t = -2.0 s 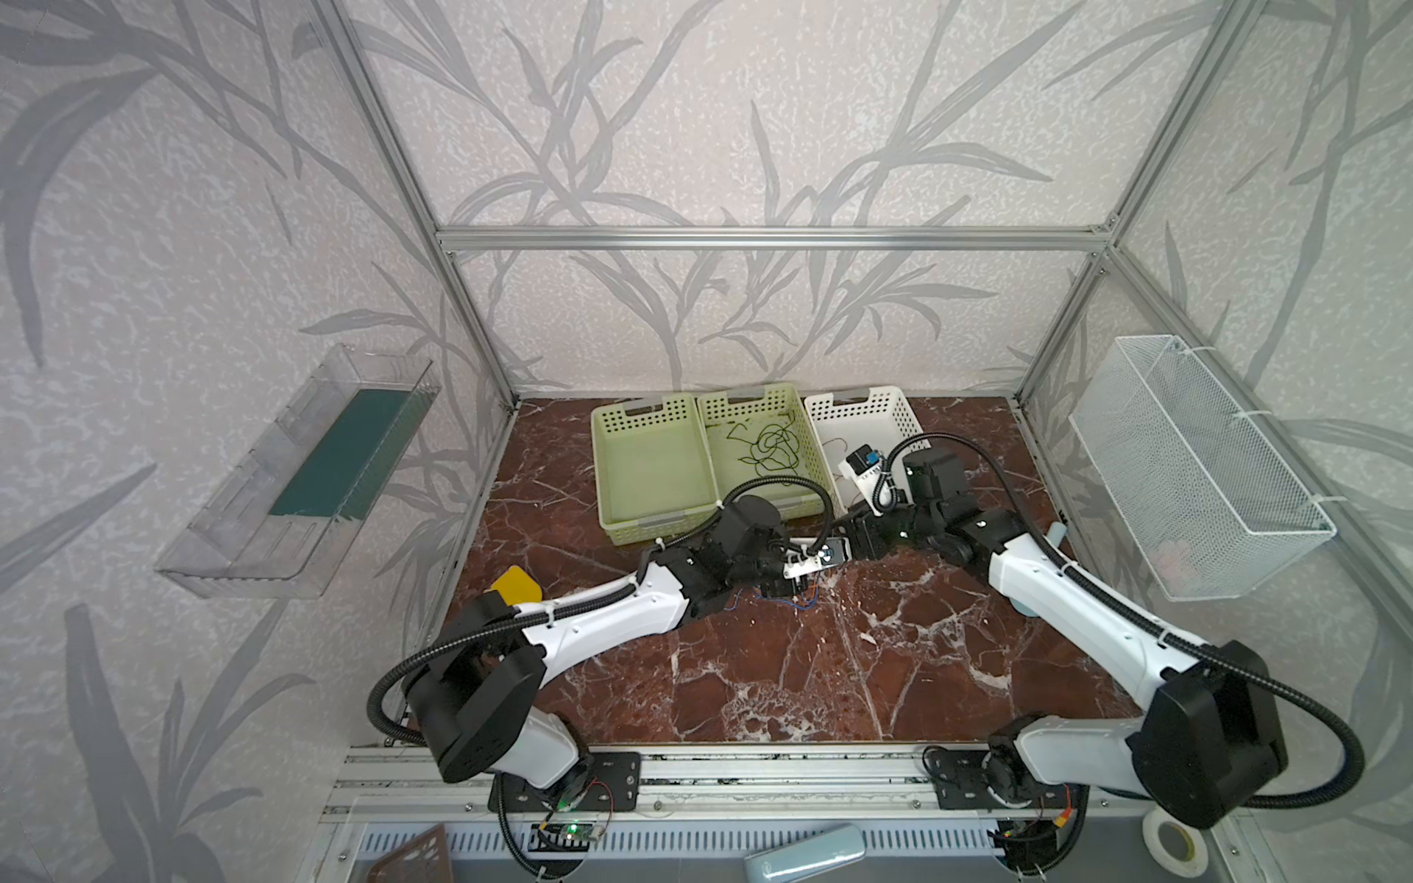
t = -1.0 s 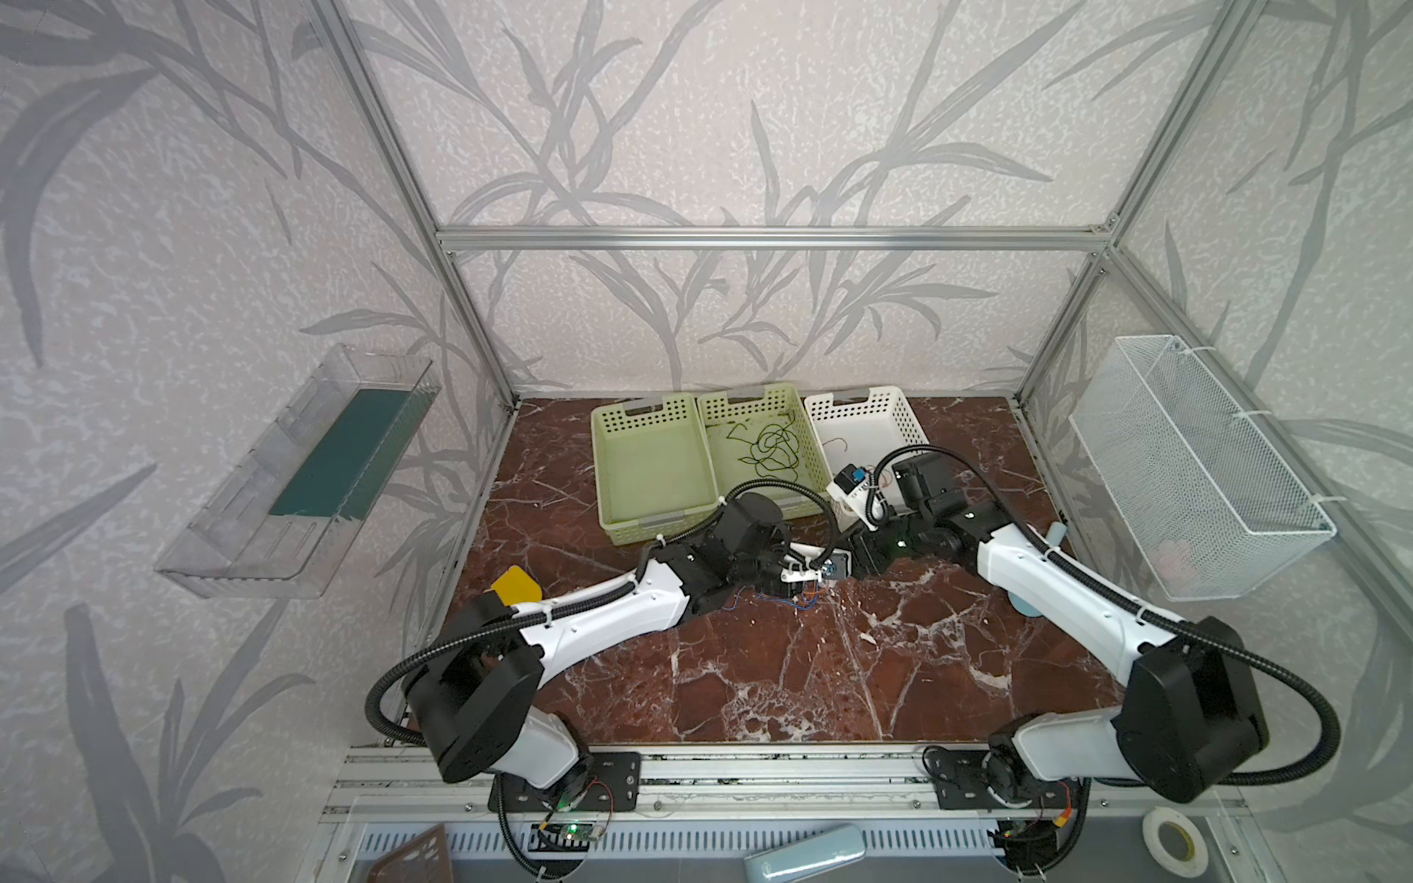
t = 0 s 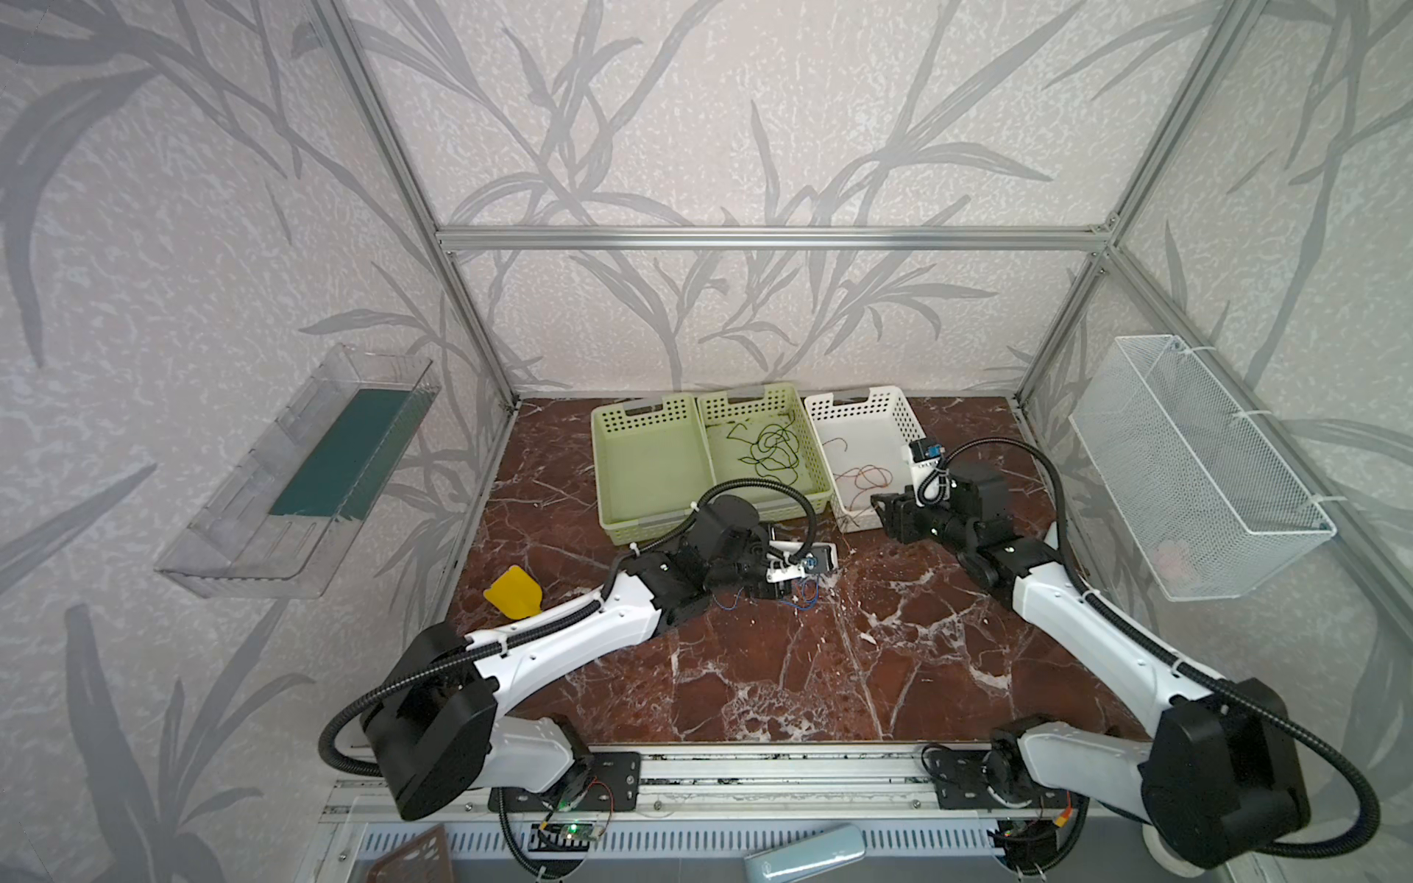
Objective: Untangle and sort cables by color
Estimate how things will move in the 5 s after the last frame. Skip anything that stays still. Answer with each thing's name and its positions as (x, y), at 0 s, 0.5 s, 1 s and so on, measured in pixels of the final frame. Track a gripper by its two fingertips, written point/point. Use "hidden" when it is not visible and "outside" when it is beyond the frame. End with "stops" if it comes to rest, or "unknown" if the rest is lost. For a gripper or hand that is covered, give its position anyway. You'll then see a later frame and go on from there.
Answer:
black cable: (795, 587) (782, 573) (782, 532) (784, 509) (789, 511) (794, 514) (797, 520) (802, 527) (808, 535) (810, 537) (799, 516)
robot's left gripper: (806, 550)/(807, 550) (793, 521)/(793, 522) (805, 419)/(806, 420) (828, 429)/(828, 430) (840, 440)/(840, 442) (842, 444)/(843, 445) (843, 457)/(843, 459) (854, 468)/(854, 469) (860, 491)/(860, 492) (870, 486)/(870, 487) (840, 450)/(840, 451)
robot's right gripper: (874, 498)/(904, 490) (887, 512)/(921, 501) (860, 543)/(891, 523) (840, 502)/(868, 471) (827, 500)/(849, 470) (849, 517)/(875, 481) (853, 497)/(878, 469) (840, 498)/(863, 472) (839, 488)/(864, 467) (813, 507)/(832, 484) (808, 510)/(829, 490)

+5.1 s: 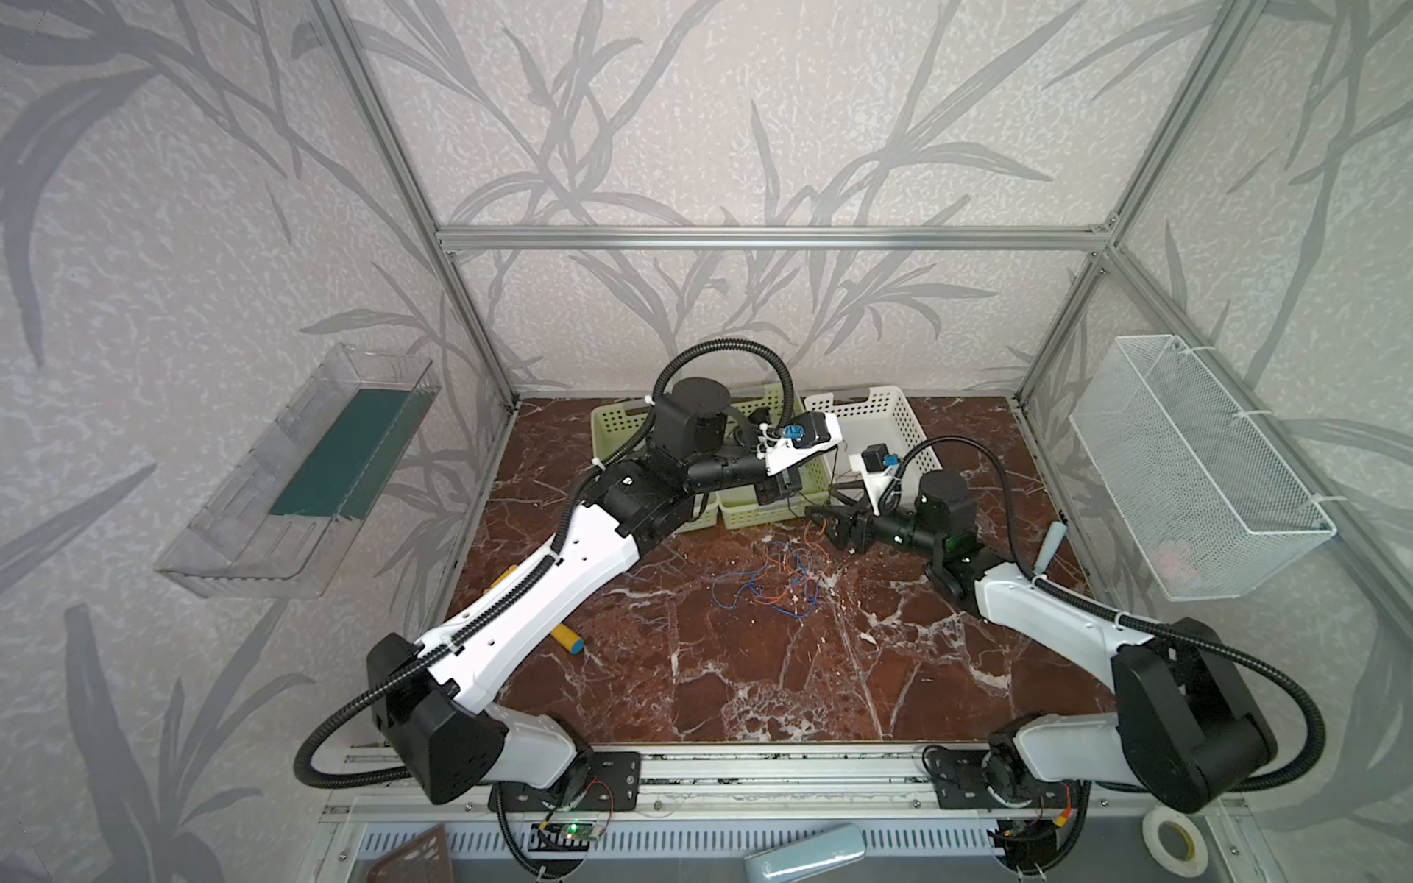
black cable: (797, 512) (784, 499) (788, 470) (797, 430) (797, 396) (757, 381) (792, 412) (805, 432) (804, 445) (798, 453) (784, 459)
robot's left gripper: (834, 445)/(834, 446) (804, 424)/(804, 425) (784, 378)/(784, 379) (787, 340)/(788, 341) (790, 313)/(790, 314) (755, 338)/(755, 338) (786, 347)/(787, 348) (811, 372)/(812, 373) (815, 378)/(816, 379) (802, 355)/(802, 356) (788, 380)/(788, 380)
robot's right gripper: (808, 510)/(829, 490) (815, 506)/(840, 486) (807, 505)/(832, 485) (798, 499)/(823, 478) (819, 489)/(826, 482) (826, 500)/(827, 499) (820, 497)/(851, 472) (808, 458)/(844, 433) (804, 458)/(830, 438) (819, 448)/(820, 448) (801, 455)/(802, 454)

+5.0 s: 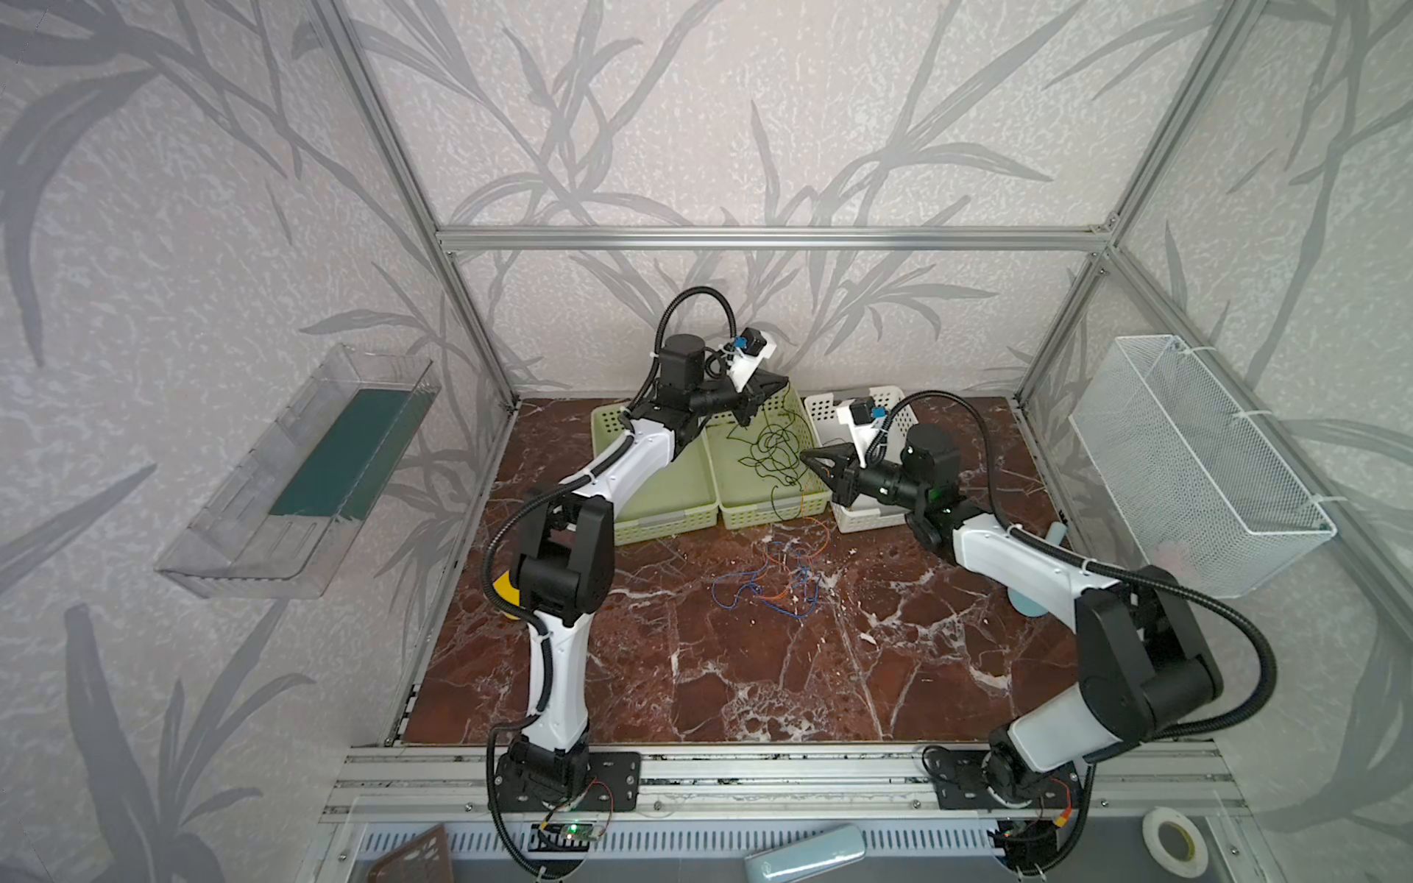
black cable: (784, 459) (782, 419) (777, 384) (768, 421) (764, 447) (769, 455) stops
robot's left gripper: (788, 380)/(788, 380) (776, 336)/(777, 336) (774, 296)/(775, 297) (715, 390)/(750, 411) (711, 397)/(735, 408) (718, 430)/(738, 436) (739, 464)/(757, 472) (742, 459)/(761, 469) (741, 462)/(759, 473) (755, 488)/(772, 498) (764, 496)/(773, 502)
robot's right gripper: (801, 455)/(802, 454) (782, 439)/(782, 439) (784, 406)/(784, 406) (779, 440)/(779, 439) (784, 436)/(785, 436) (788, 453)/(788, 453) (781, 466)/(781, 466) (778, 477)/(779, 476) (782, 493)/(782, 492) stops

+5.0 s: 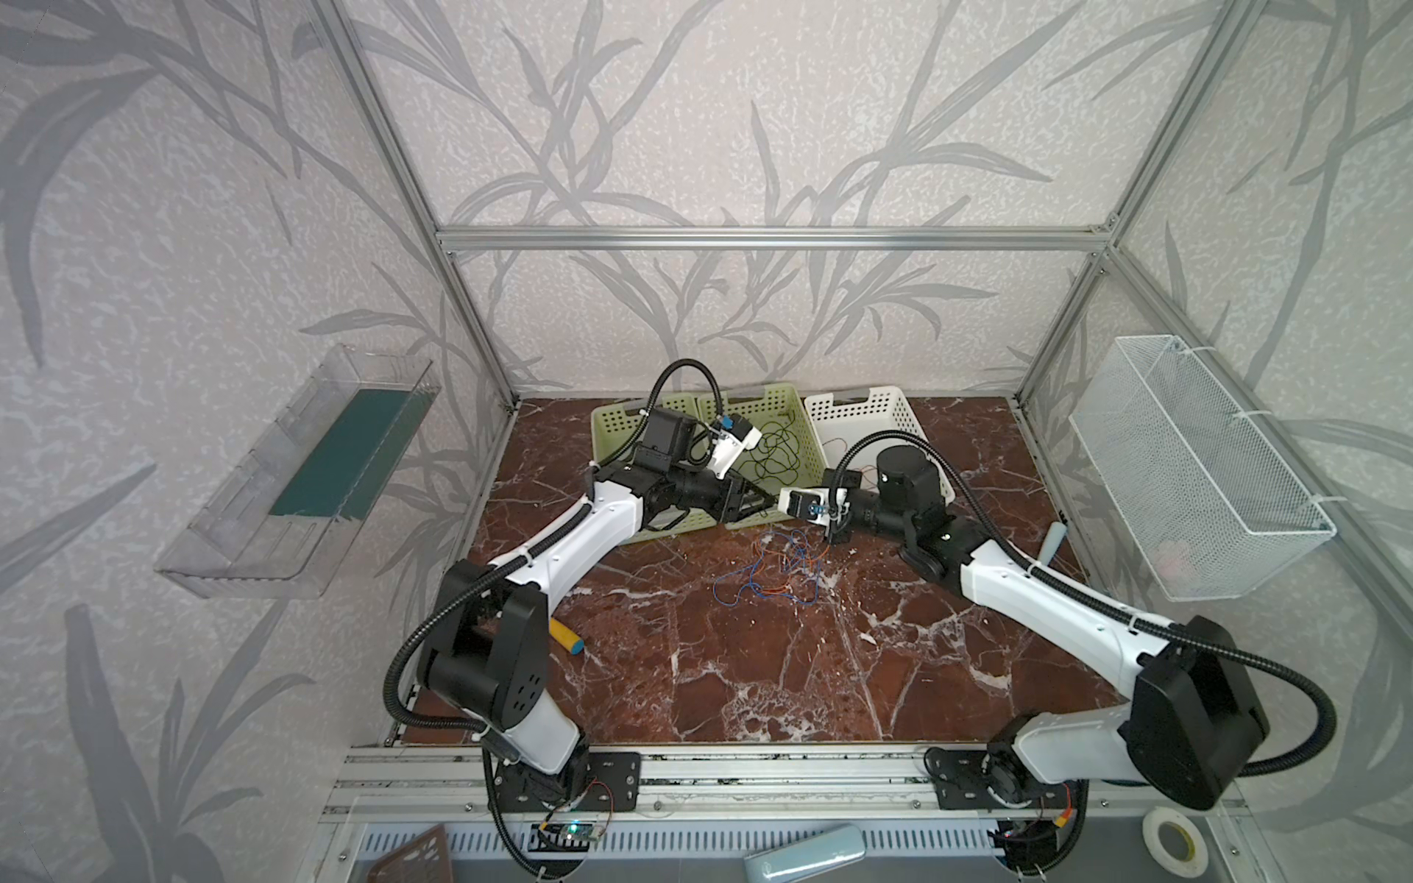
robot's left gripper: (764, 496)/(773, 502) (771, 490)/(772, 491) (773, 469)/(774, 469) (769, 450)/(770, 451) (779, 459)/(779, 460) (781, 468)/(782, 468) (783, 474)/(784, 474) stops
robot's right gripper: (783, 493)/(783, 492) (787, 505)/(787, 504) (793, 510)/(794, 509) (817, 510)/(836, 483) (805, 476)/(815, 462) (787, 471)/(794, 461) (792, 471)/(797, 463) (790, 478)/(793, 472) (785, 480)/(788, 475) (782, 480)/(783, 479) (830, 443)/(831, 442)

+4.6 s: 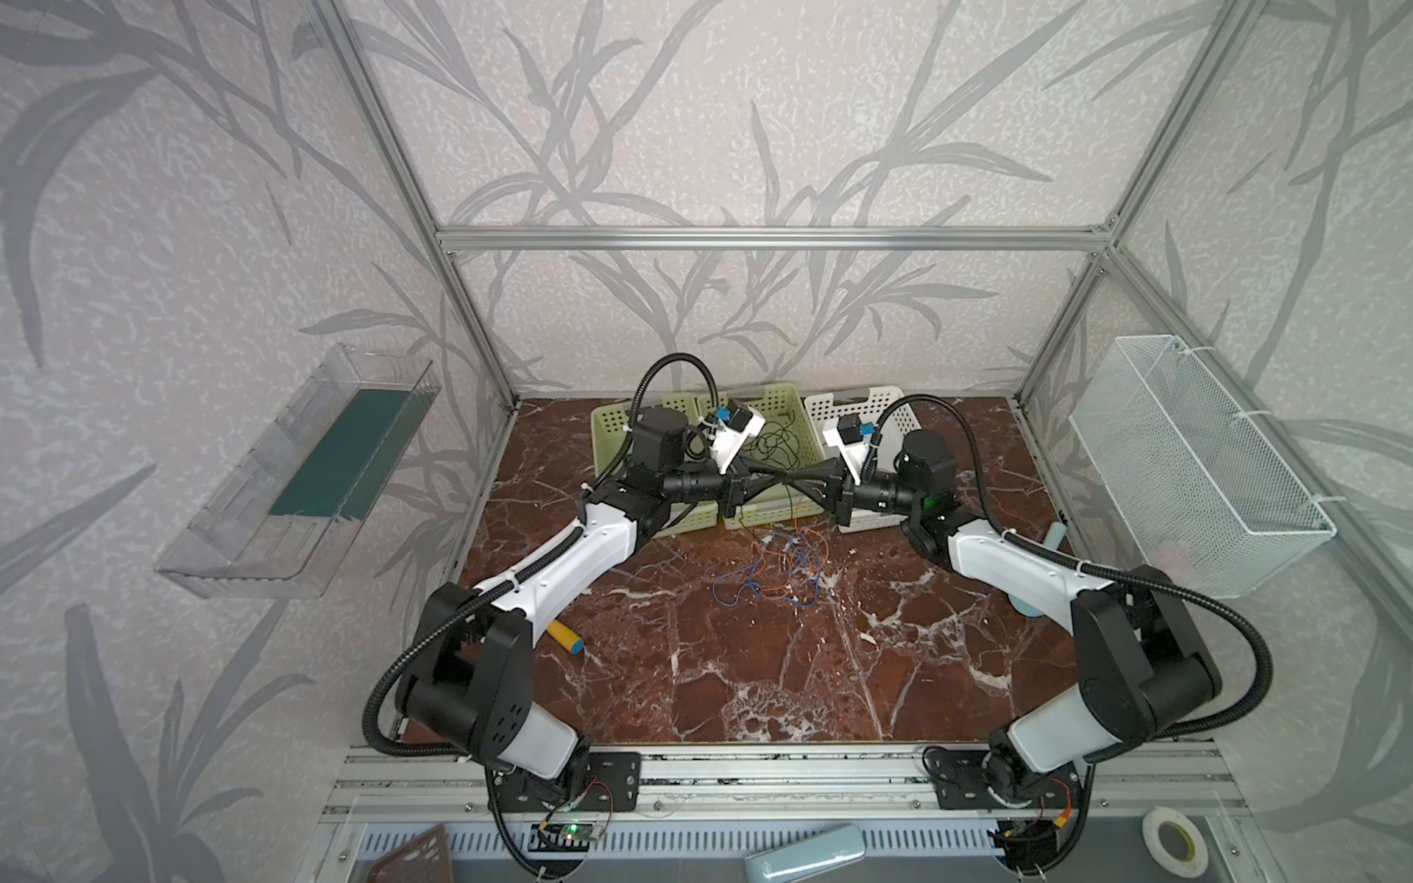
robot's left gripper: (784, 475)/(785, 476) (786, 480)/(786, 480) (787, 478)/(788, 479) (789, 485)/(789, 485) (787, 493)/(787, 494) (787, 491)/(787, 491) (785, 496)/(785, 497) (781, 489)/(782, 489) (764, 474)/(782, 503) (807, 472)/(824, 496) (809, 473)/(809, 473)
robot's right gripper: (784, 478)/(784, 478) (837, 445)/(838, 444) (801, 487)/(810, 470) (791, 497)/(794, 482) (791, 494)/(791, 488) (791, 493)/(791, 491) (794, 491)/(794, 491) (795, 484)/(795, 483) (821, 466)/(821, 465) (812, 466)/(812, 465) (836, 458)/(836, 457)

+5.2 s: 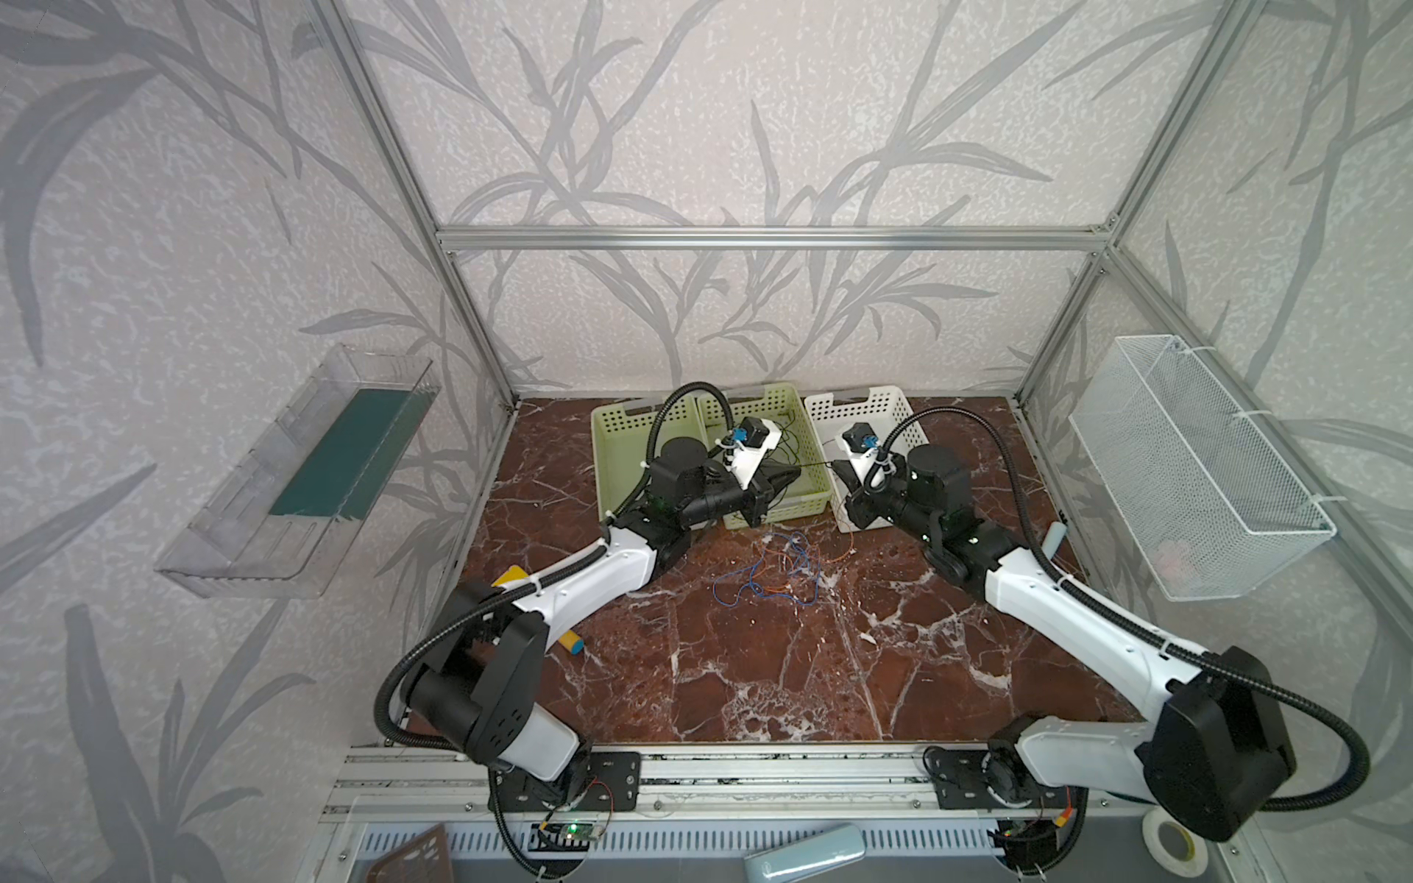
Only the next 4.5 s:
orange cable: (788, 587) (788, 587) (788, 587) (788, 587) (788, 587) (787, 525) (765, 432) (751, 394) (745, 365) (744, 342)
blue cable: (777, 578) (777, 578) (777, 578) (777, 578) (777, 578) (775, 569) (757, 517) (753, 474) stops
robot's left gripper: (795, 468)/(796, 469) (778, 406)/(778, 406) (757, 412)/(776, 422) (731, 430)/(764, 455) (798, 522)/(822, 564) (804, 511)/(804, 512) (746, 374)/(747, 375) (751, 372)/(752, 373) (743, 340)/(744, 341) (733, 305)/(734, 306)
robot's right gripper: (838, 463)/(839, 463) (828, 470)/(849, 452) (822, 507)/(843, 489) (811, 476)/(830, 457) (797, 465)/(814, 444) (819, 467)/(840, 445) (810, 511)/(831, 489) (739, 520)/(759, 489) (727, 523)/(748, 491) (729, 543)/(729, 543)

